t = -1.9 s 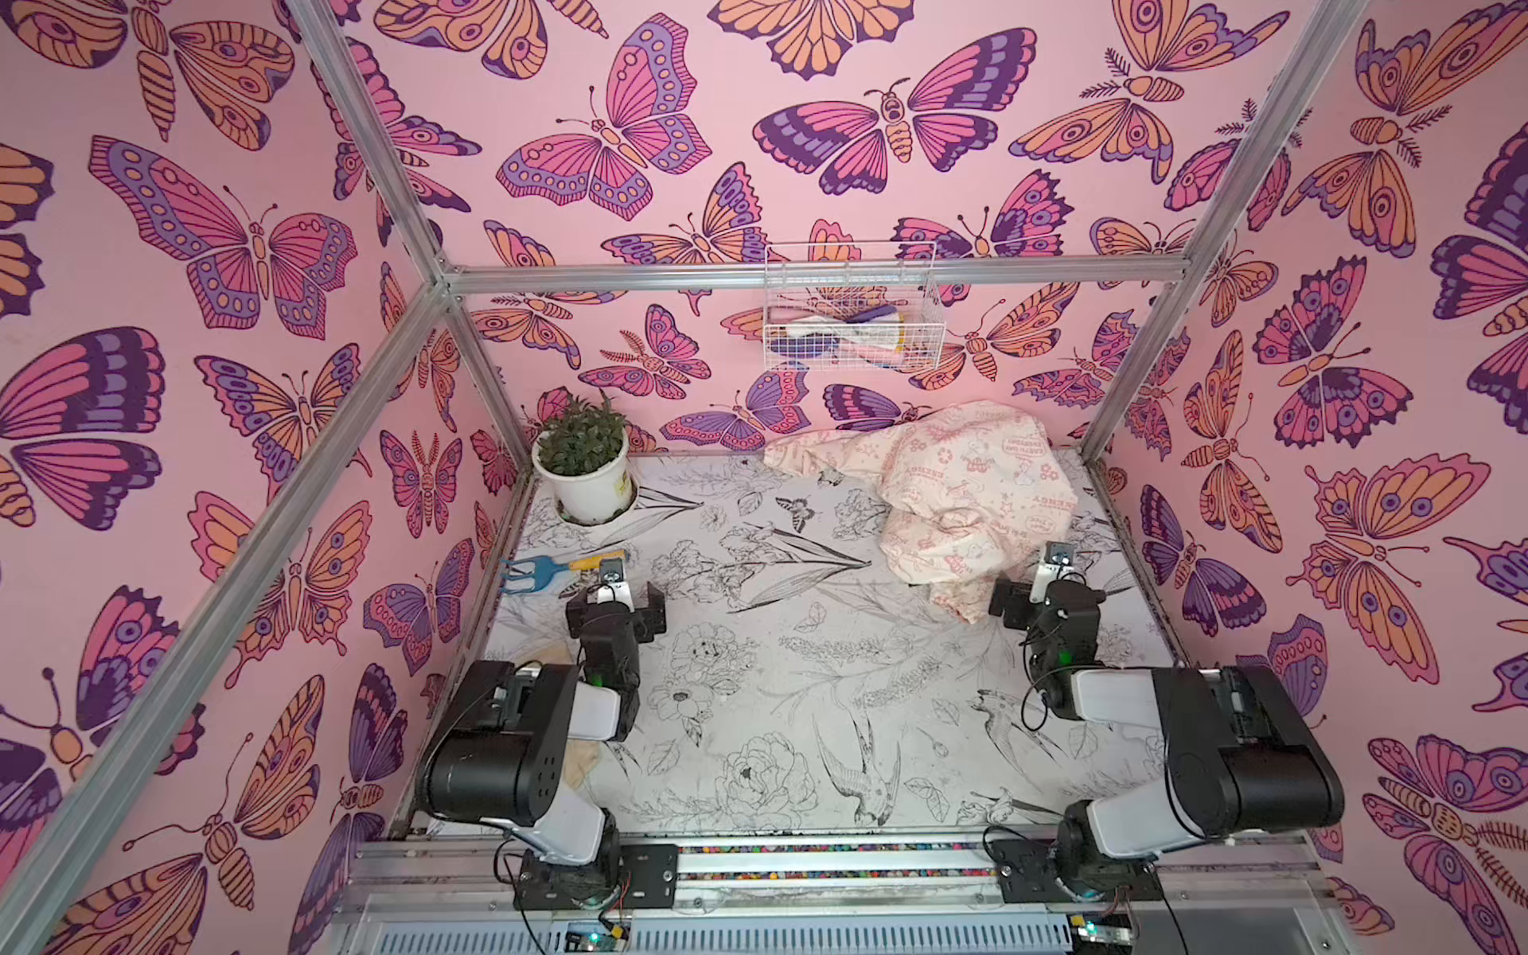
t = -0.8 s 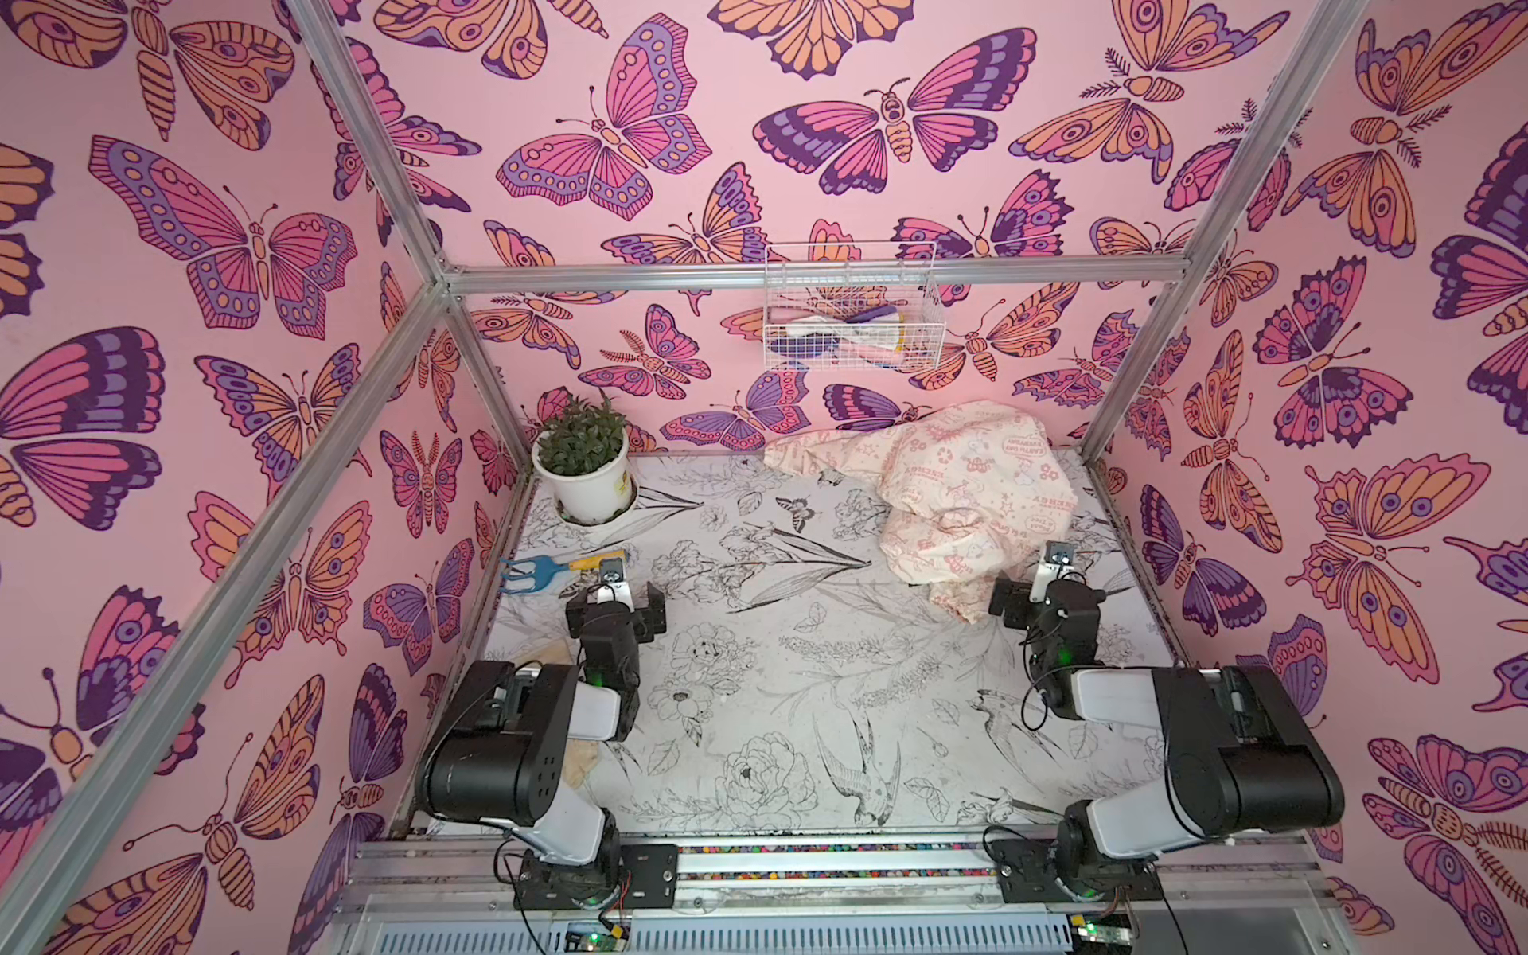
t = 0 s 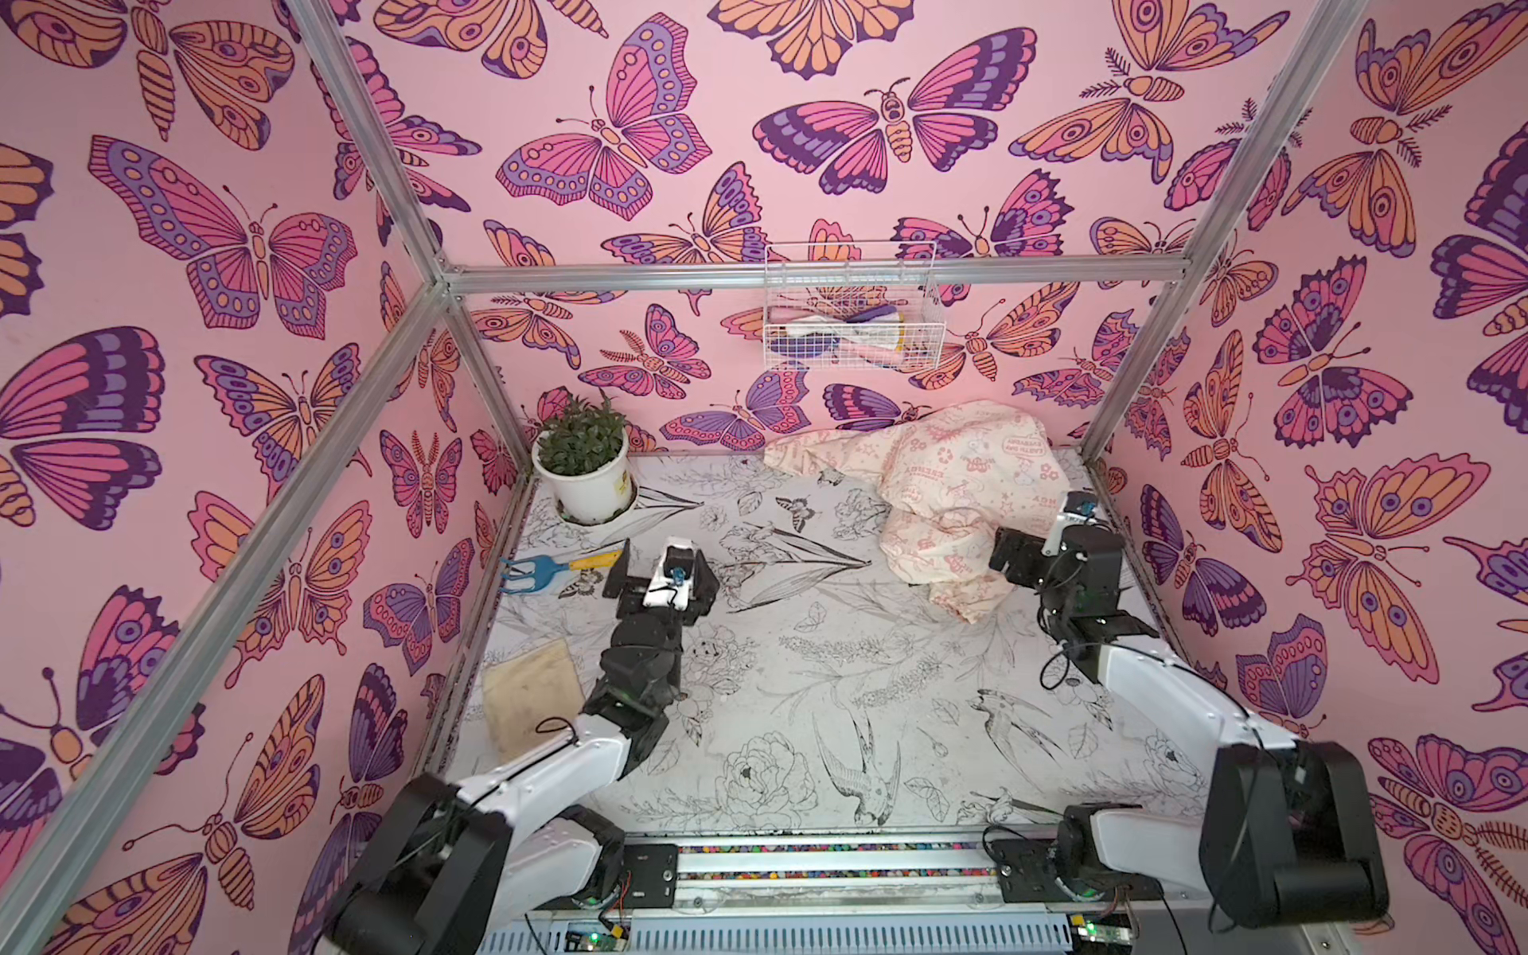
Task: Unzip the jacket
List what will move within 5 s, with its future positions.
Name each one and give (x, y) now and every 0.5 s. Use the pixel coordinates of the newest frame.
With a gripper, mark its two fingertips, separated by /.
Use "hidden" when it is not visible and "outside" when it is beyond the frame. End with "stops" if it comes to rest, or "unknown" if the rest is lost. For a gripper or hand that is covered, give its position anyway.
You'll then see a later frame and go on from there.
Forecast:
pink and cream printed hooded jacket: (960, 497) (959, 496) (954, 495) (966, 544) (967, 600) (967, 611) (973, 588) (1032, 645) (928, 659) (847, 702) (841, 702)
robot's left gripper: (628, 543)/(695, 553) (650, 545)/(717, 563) (721, 577)/(774, 612) (789, 566)/(825, 620) (843, 580)/(867, 635) (881, 580)/(891, 601) (836, 538)/(837, 540) (768, 521)/(769, 524) (734, 534)/(736, 535) (699, 579)/(701, 580) (684, 561)/(686, 561)
robot's right gripper: (1001, 530)/(1056, 545) (944, 549)/(986, 564) (947, 518)/(947, 518) (1025, 468)/(1026, 468) (1024, 483)/(1025, 483) (1004, 496)/(1004, 496) (1068, 470)/(1068, 470) (1304, 526)/(1306, 525) (996, 437)/(999, 437) (951, 519)/(988, 526) (921, 628)/(963, 622)

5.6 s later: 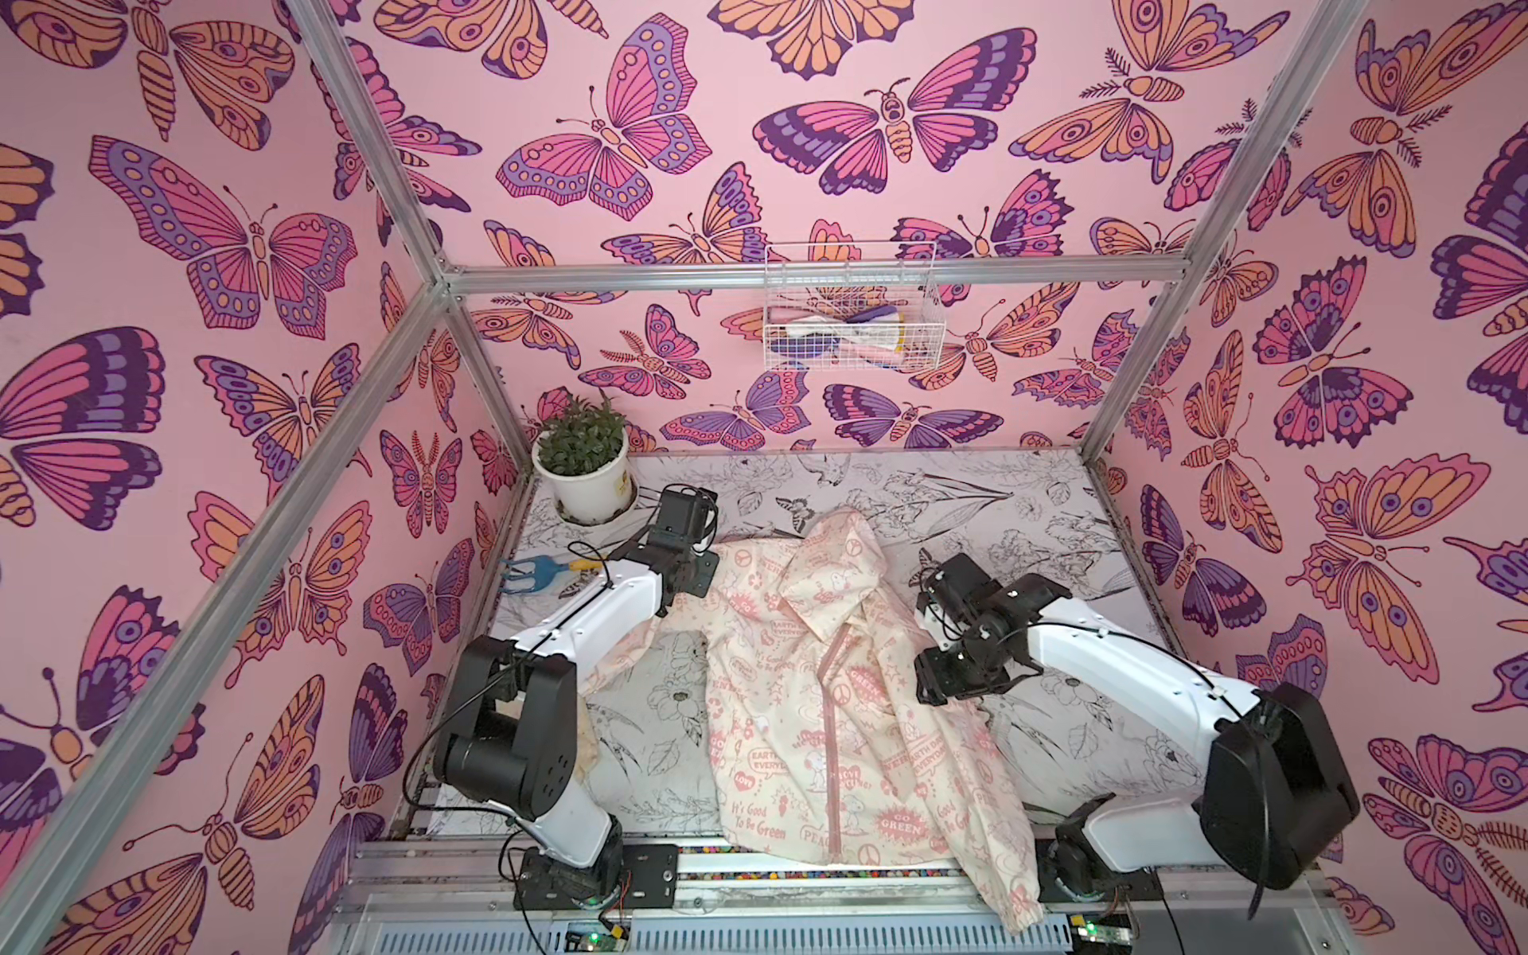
pink and cream printed hooded jacket: (836, 702) (836, 696) (858, 664) (862, 652) stops
robot's left gripper: (685, 561)/(686, 561) (681, 565)/(683, 566) (676, 564)/(678, 564) (655, 565)/(666, 567) (692, 529)/(725, 546) (775, 525)/(801, 546) (807, 522)/(832, 543) (824, 499)/(849, 517) (822, 484)/(841, 494) (802, 499)/(804, 499) (797, 492)/(798, 493)
robot's right gripper: (919, 699)/(953, 691) (941, 675)/(942, 675) (1034, 613)/(1046, 615) (1061, 608)/(1098, 613) (977, 547)/(1015, 552) (884, 566)/(921, 560) (892, 528)/(892, 527) (884, 489)/(884, 489) (877, 463)/(878, 462) (881, 460)/(920, 446) (882, 574)/(923, 578)

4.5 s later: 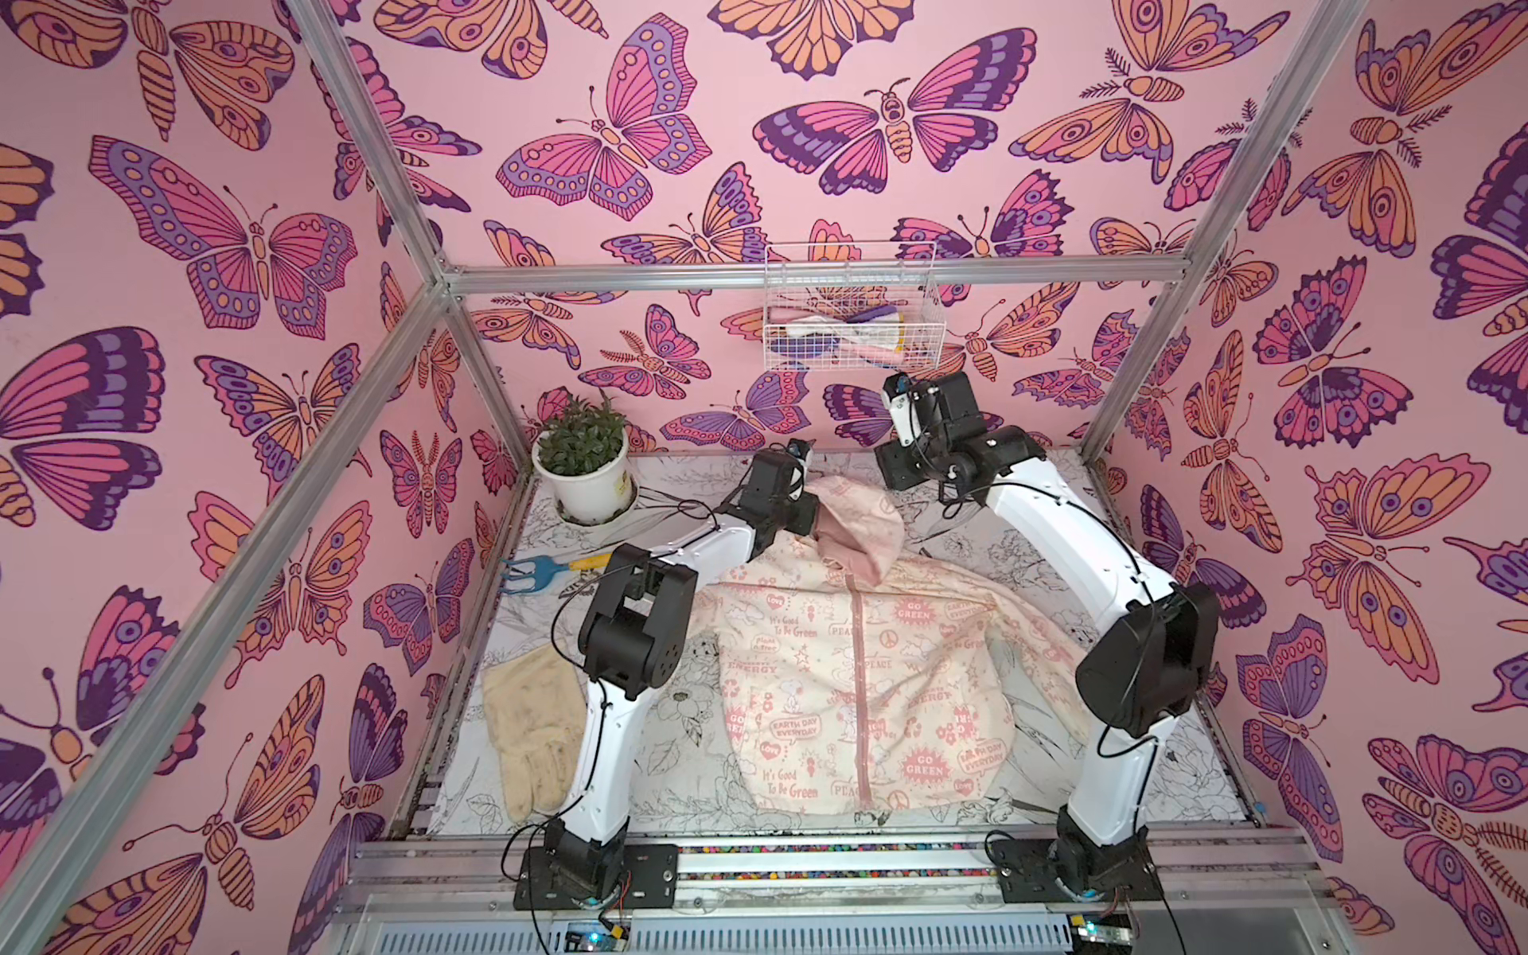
robot's left gripper: (804, 500)/(806, 500) (797, 492)/(798, 493) (794, 498)/(795, 498) (789, 498)/(790, 498) (787, 497)/(788, 497) (787, 498)/(789, 498) (789, 498)/(790, 498) (785, 514)/(787, 514) (778, 509)/(779, 509) (757, 510)/(758, 509) (733, 504)/(761, 497)
robot's right gripper: (879, 461)/(915, 447) (887, 569)/(929, 573) (840, 559)/(860, 561) (878, 449)/(879, 449) (847, 464)/(891, 440) (884, 487)/(929, 495) (814, 524)/(853, 535) (840, 492)/(849, 495) (888, 480)/(888, 480) (903, 514)/(911, 513) (912, 501)/(940, 507)

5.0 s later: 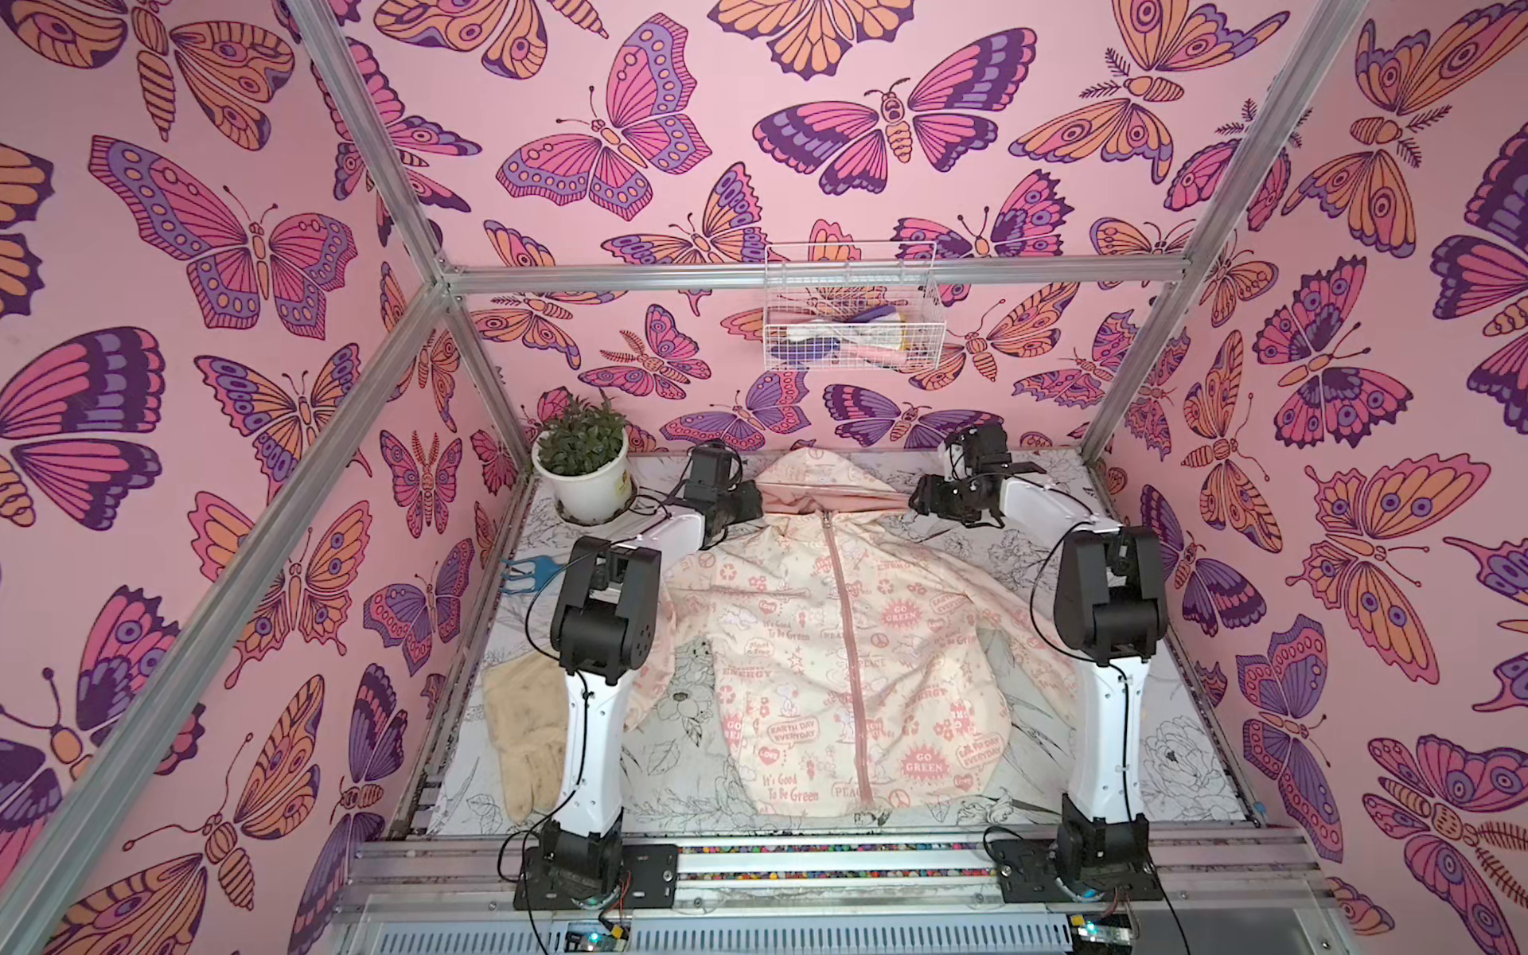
pink and cream printed hooded jacket: (857, 635) (857, 637) (857, 637) (857, 637) (857, 637) (857, 637) (857, 636) (851, 614) (848, 602) stops
robot's left gripper: (736, 503)/(761, 497) (722, 523)/(761, 521) (731, 542)/(777, 547) (709, 571)/(759, 578) (702, 696)/(762, 694) (687, 768)/(744, 756) (744, 729)/(746, 728) (718, 568)/(755, 565) (686, 659)/(735, 650) (741, 657)/(784, 643) (728, 641)/(764, 632)
robot's right gripper: (912, 501)/(939, 507) (925, 501)/(958, 511) (918, 506)/(947, 521) (933, 578)/(968, 595) (972, 684)/(1018, 708) (976, 731)/(1009, 752) (994, 713)/(994, 714) (920, 541)/(944, 556) (953, 584)/(994, 600) (927, 602)/(957, 614) (926, 592)/(947, 599)

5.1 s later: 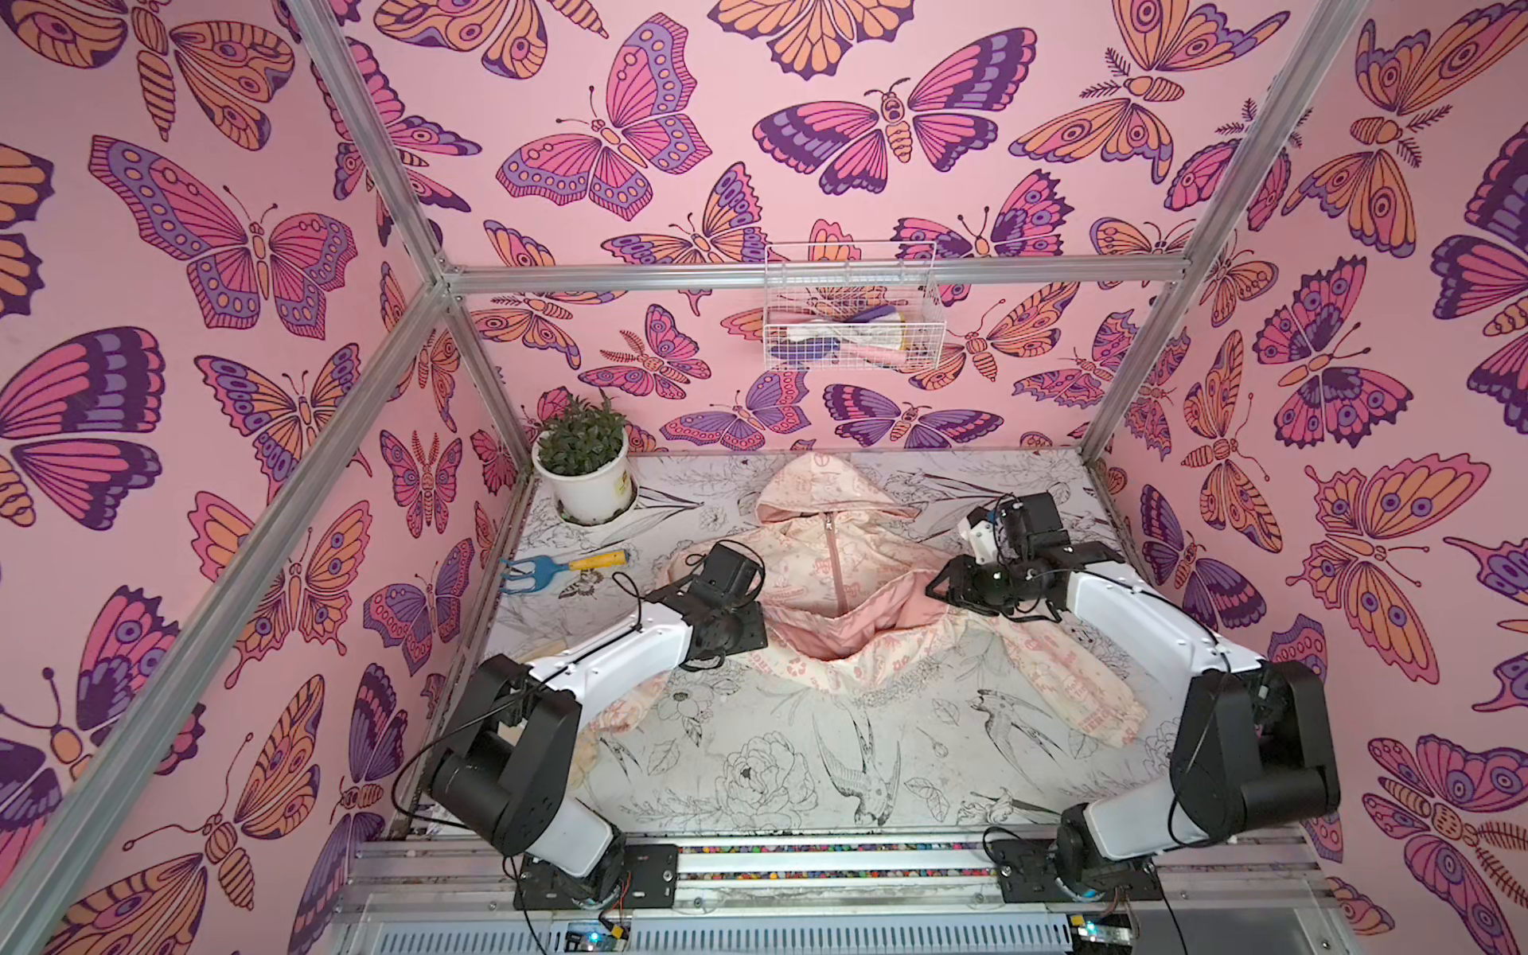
pink and cream printed hooded jacket: (848, 602) (848, 602) (848, 600) (848, 610) (850, 641) stops
robot's left gripper: (724, 637)/(759, 630) (730, 626)/(756, 622) (734, 601)/(736, 601) (718, 661)/(720, 661) (691, 787)/(708, 786) (673, 717)/(713, 715) (717, 618)/(741, 614) (755, 583)/(769, 582) (765, 594)/(778, 594) (767, 603)/(777, 603) (748, 597)/(775, 597)
robot's right gripper: (926, 591)/(944, 597) (938, 596)/(942, 598) (955, 595)/(955, 595) (996, 661)/(997, 661) (1024, 714)/(1047, 726) (987, 648)/(1003, 655) (969, 582)/(986, 591) (1019, 599)/(1044, 613) (1055, 633)/(1061, 638) (1063, 588)/(1063, 588) (1081, 543)/(1103, 554)

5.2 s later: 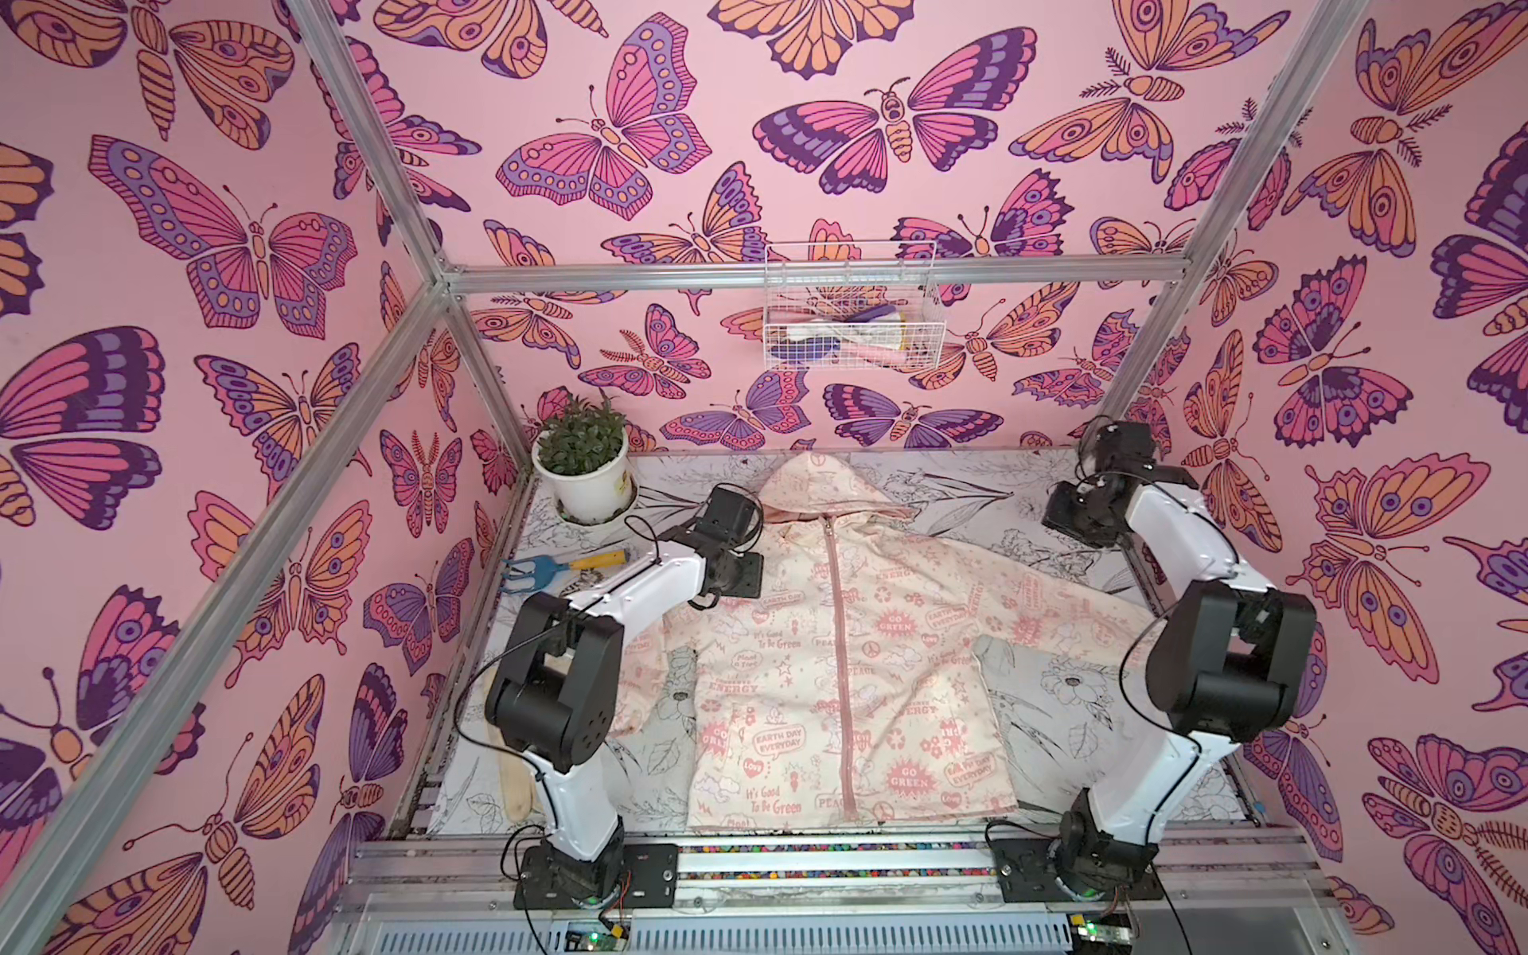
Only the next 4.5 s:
robot's left gripper: (720, 578)/(755, 581) (635, 650)/(678, 647) (618, 714)/(658, 715) (617, 718)/(635, 716) (613, 727)/(649, 721) (628, 711)/(630, 710) (554, 608)/(557, 607) (502, 646)/(535, 624) (512, 584)/(544, 567) (612, 601)/(616, 599)
robot's right gripper: (1043, 521)/(1069, 532) (957, 567)/(985, 580) (948, 578)/(973, 593) (947, 576)/(971, 591) (947, 577)/(971, 592) (949, 578)/(970, 591) (947, 577)/(968, 590) (946, 583)/(970, 597) (940, 577)/(961, 589) (894, 514)/(907, 523)

